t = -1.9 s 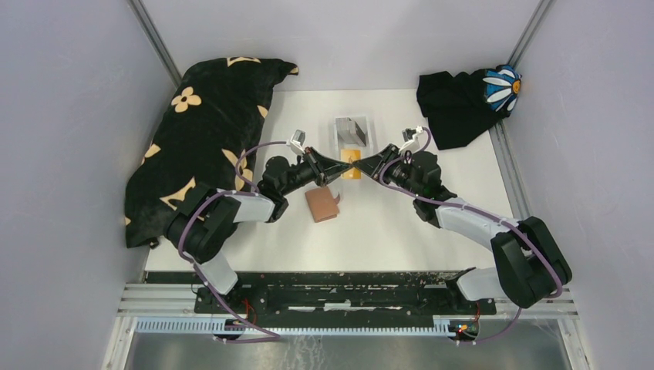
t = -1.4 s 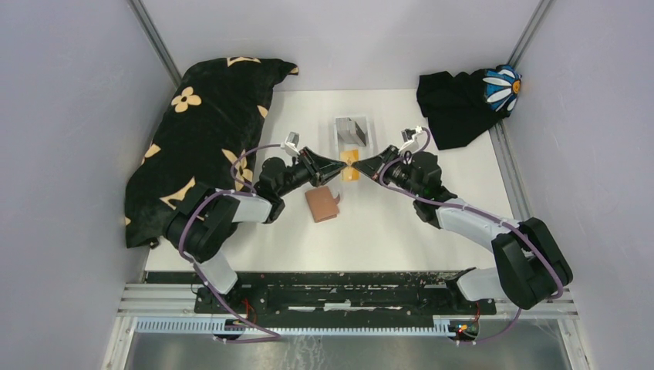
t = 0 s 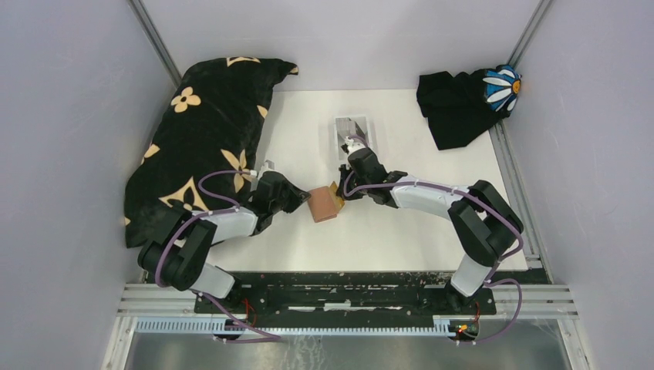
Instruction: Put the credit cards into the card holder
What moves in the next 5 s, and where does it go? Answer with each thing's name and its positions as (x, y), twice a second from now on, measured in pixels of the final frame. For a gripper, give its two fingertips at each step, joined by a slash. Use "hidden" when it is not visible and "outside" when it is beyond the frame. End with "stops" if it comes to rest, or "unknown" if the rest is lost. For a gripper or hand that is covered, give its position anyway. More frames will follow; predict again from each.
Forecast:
robot's left gripper: (308, 194)/(308, 194) (308, 197)/(308, 197) (307, 198)/(307, 198) (304, 200)/(304, 200) (301, 201)/(301, 201) (301, 202)/(301, 202) stops

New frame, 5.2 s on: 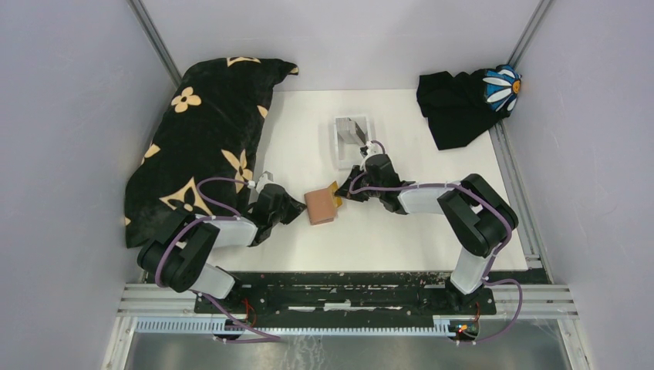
gold credit card: (334, 196) (333, 196) (332, 196) (330, 195) (327, 197) (322, 199) (321, 204) (321, 208) stops
brown card holder with blue lining: (321, 205) (321, 205) (321, 205) (322, 204) (324, 206) (327, 209) (324, 212) (320, 214) (316, 215) stops
robot's left gripper: (305, 206)/(305, 206) (306, 206)/(306, 206) (308, 206)/(308, 206) (309, 206)/(309, 206) (309, 206)/(309, 206) (314, 210)/(314, 210) (314, 210)/(314, 210) (306, 217)/(306, 217) (295, 218)/(295, 218) stops
robot's right gripper: (335, 194)/(335, 194) (334, 194)/(334, 194) (333, 194)/(333, 194) (333, 193)/(333, 193) (332, 193)/(332, 193) (324, 198)/(324, 198) (323, 201)/(323, 201) (322, 208)/(322, 208) stops

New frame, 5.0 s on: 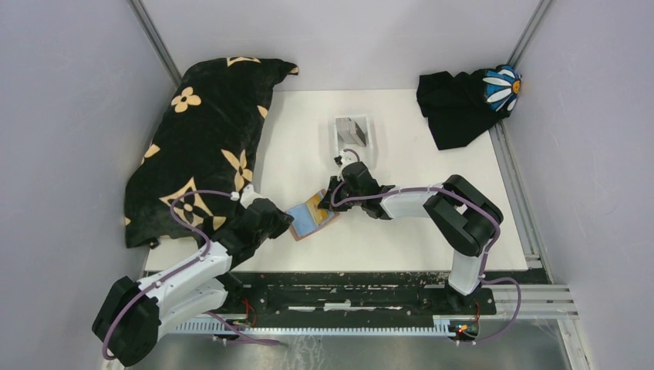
robot's left gripper: (290, 218)/(291, 217) (288, 219)/(288, 219) (287, 224)/(289, 223) (287, 225)/(294, 220) (287, 226)/(296, 219) (286, 226)/(298, 218) (286, 225)/(300, 216) (286, 224)/(305, 211) (286, 224)/(304, 212) (286, 225)/(297, 217) (287, 223)/(296, 218)

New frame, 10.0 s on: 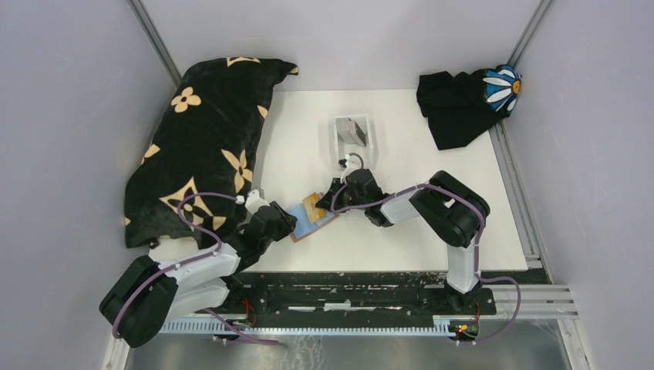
robot's left gripper: (287, 222)/(294, 218) (288, 222)/(293, 220) (291, 219)/(293, 218) (293, 216)/(294, 216) (293, 215)/(294, 214) stops

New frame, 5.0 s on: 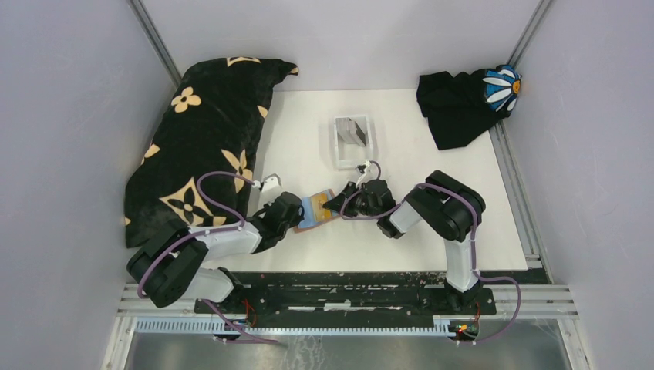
robot's left gripper: (296, 212)/(296, 212) (296, 212)/(296, 212) (295, 213)/(296, 213) (291, 218)/(297, 216) (285, 224)/(296, 219) (282, 228)/(291, 224) (287, 224)/(289, 223) (287, 221)/(288, 221) stops

